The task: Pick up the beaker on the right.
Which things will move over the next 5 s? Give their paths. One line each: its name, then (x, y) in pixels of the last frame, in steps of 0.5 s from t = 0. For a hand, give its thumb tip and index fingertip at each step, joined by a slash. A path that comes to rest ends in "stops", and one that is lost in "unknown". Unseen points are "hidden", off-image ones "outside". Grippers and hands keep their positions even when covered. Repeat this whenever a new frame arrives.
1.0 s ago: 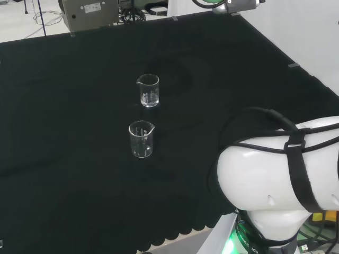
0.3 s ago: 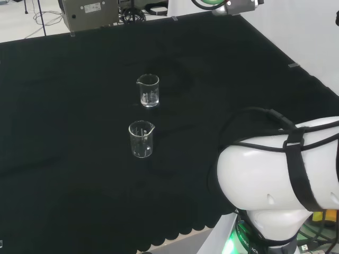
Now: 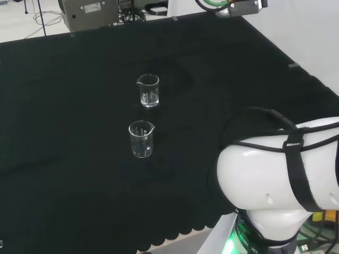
five-fingered robot hand: outside outside (180, 19)/(191, 1) (177, 42)/(185, 23) (167, 51)/(171, 32) (161, 62)/(163, 44) (157, 76)/(156, 56) (154, 83)/(152, 63) (151, 87)/(149, 67) (149, 91)/(146, 70) (148, 92)/(145, 72)

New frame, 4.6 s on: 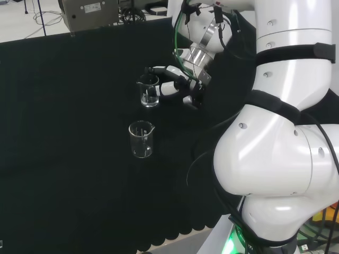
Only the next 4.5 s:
glass beaker with clear liquid: (149, 91) (148, 91) (147, 91) (147, 92) (147, 91) (147, 91) (147, 91) (149, 88) (153, 77) (158, 74)
five-fingered robot hand: (148, 92)/(146, 70) (147, 93)/(144, 72) (147, 94)/(143, 73) (146, 95)/(142, 75) (144, 95)/(141, 75) (143, 96)/(141, 75) (142, 95)/(141, 76) (141, 91)/(142, 75) (145, 81)/(147, 64) (149, 77)/(149, 61)

